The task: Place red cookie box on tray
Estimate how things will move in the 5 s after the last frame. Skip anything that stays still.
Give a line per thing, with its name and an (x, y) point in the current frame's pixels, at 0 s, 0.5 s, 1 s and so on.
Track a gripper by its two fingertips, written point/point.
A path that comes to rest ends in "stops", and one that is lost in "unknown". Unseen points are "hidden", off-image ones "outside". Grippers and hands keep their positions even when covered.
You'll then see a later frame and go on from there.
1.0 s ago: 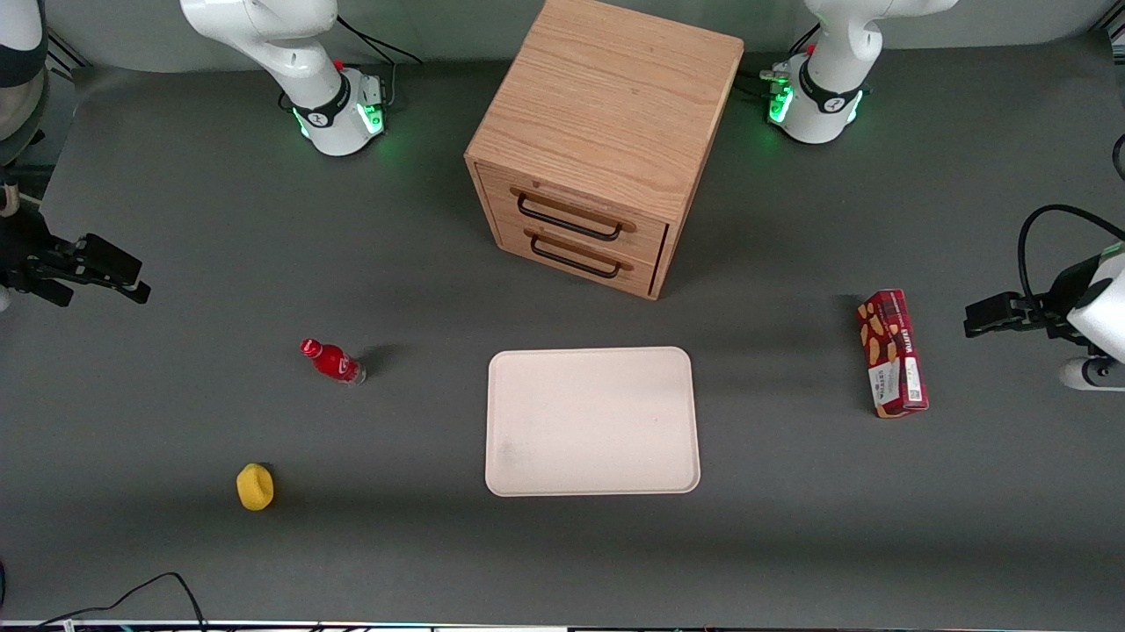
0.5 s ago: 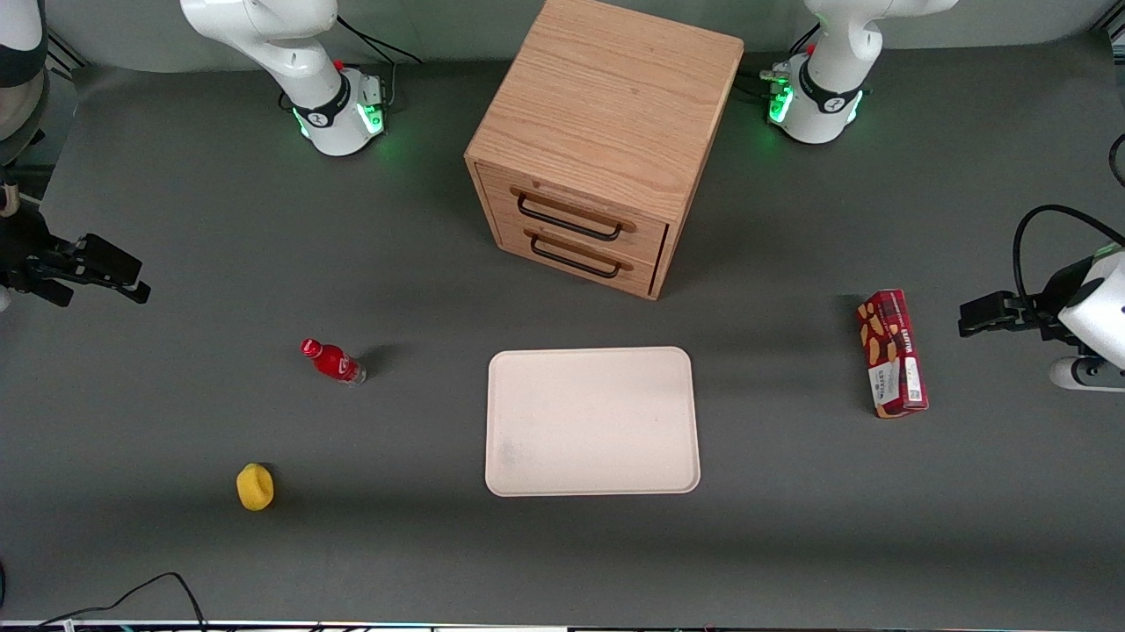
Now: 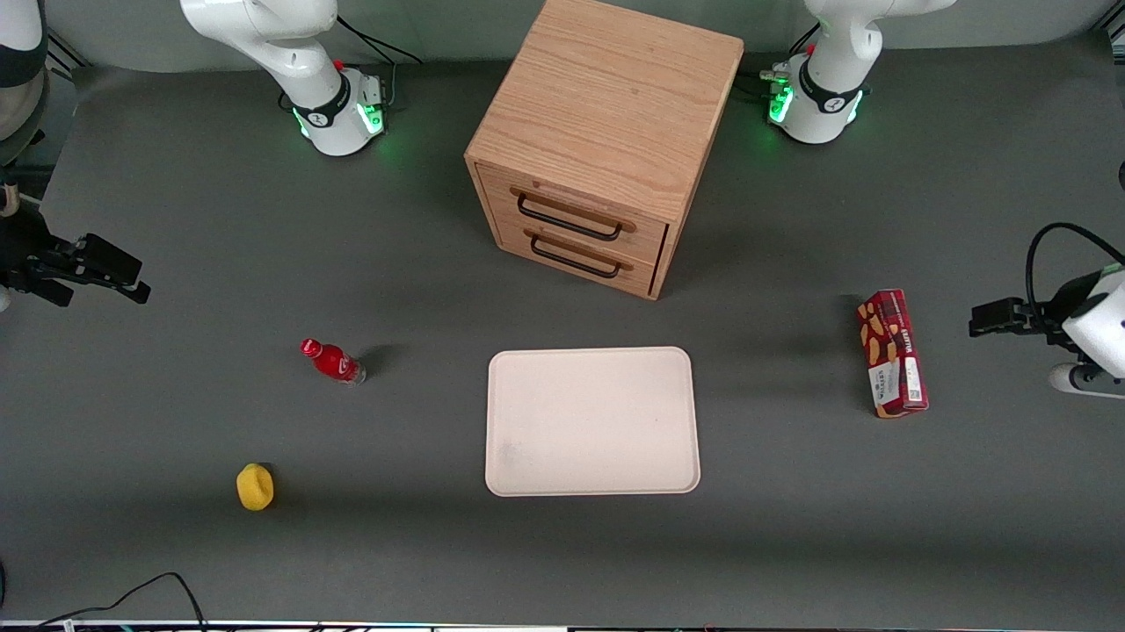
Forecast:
red cookie box: (891, 353) (891, 353) (891, 353) (888, 353) (874, 356) (794, 367) (686, 389) (678, 404) stops
gripper: (973, 330)/(1045, 337) (923, 353)/(979, 357) (894, 348)/(945, 348) (876, 355)/(905, 354) (896, 354)/(901, 354) (780, 362)/(785, 362) (680, 383)/(684, 383) (674, 405)/(678, 404) (666, 410)/(678, 408) (682, 424)/(734, 411) (816, 404)/(882, 391)

